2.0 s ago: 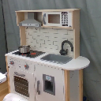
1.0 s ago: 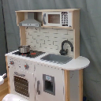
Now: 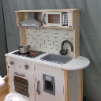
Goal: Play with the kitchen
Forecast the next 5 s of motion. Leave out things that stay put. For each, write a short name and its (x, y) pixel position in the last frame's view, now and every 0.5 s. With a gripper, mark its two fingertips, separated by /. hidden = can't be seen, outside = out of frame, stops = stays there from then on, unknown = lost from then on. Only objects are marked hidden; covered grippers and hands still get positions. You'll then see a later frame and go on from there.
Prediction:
white robot gripper: (0, 68)/(7, 76) (1, 65)/(7, 74) (1, 62)/(8, 72) (4, 61)/(10, 71) (6, 61)/(12, 70) (7, 61)/(12, 70) (7, 60)/(12, 69) (8, 59)/(12, 68) (9, 59)/(13, 67) (10, 59)/(14, 67) (11, 60)/(14, 65)

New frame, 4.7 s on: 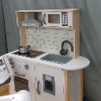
white robot gripper: (11, 59)/(14, 67) (11, 60)/(14, 65) (11, 61)/(13, 64) (11, 61)/(14, 64) (10, 61)/(14, 64) (10, 62)/(14, 63) (9, 62)/(14, 63) (9, 63)/(14, 63) (8, 63)/(15, 64) (8, 63)/(15, 65) (7, 64)/(15, 67)

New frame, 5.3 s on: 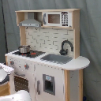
white robot gripper: (5, 63)/(13, 67) (3, 63)/(11, 67) (2, 63)/(9, 67) (1, 64)/(8, 69) (2, 64)/(9, 71) (3, 65)/(10, 73) (4, 65)/(11, 74) (7, 66)/(12, 75) (10, 67)/(15, 77) (13, 69)/(16, 80) (16, 71)/(18, 83)

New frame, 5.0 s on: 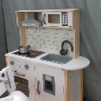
white oven door with window: (22, 86) (22, 86) (22, 86) (22, 86) (22, 86) (22, 86) (21, 86) (20, 87) (18, 87) (15, 88) (13, 88)
white robot gripper: (16, 71)/(18, 83) (19, 71)/(20, 82) (20, 71)/(21, 82) (23, 72)/(23, 83) (23, 71)/(23, 82) (22, 71)/(22, 80) (22, 74)/(22, 78) (21, 75)/(21, 77) (18, 76)/(18, 78) (15, 77)/(15, 79) (12, 77)/(12, 79)

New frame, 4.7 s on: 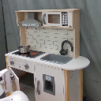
white oven door with window: (15, 88) (12, 88) (10, 88) (11, 88) (12, 88) stops
white robot gripper: (14, 77)/(14, 79) (11, 77)/(11, 79) (9, 76)/(9, 80) (7, 73)/(8, 82) outside outside outside outside (0, 56)/(1, 65) (0, 51)/(2, 61) (0, 47)/(3, 57)

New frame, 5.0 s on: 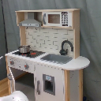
white robot gripper: (0, 47)/(3, 57) (0, 44)/(3, 54) (0, 42)/(3, 52) (1, 42)/(3, 52) (1, 42)/(3, 51) (4, 42)/(5, 51) (7, 43)/(7, 52) (10, 47)/(9, 54) (13, 53)/(11, 59) (16, 58)/(13, 63) (18, 62)/(13, 65)

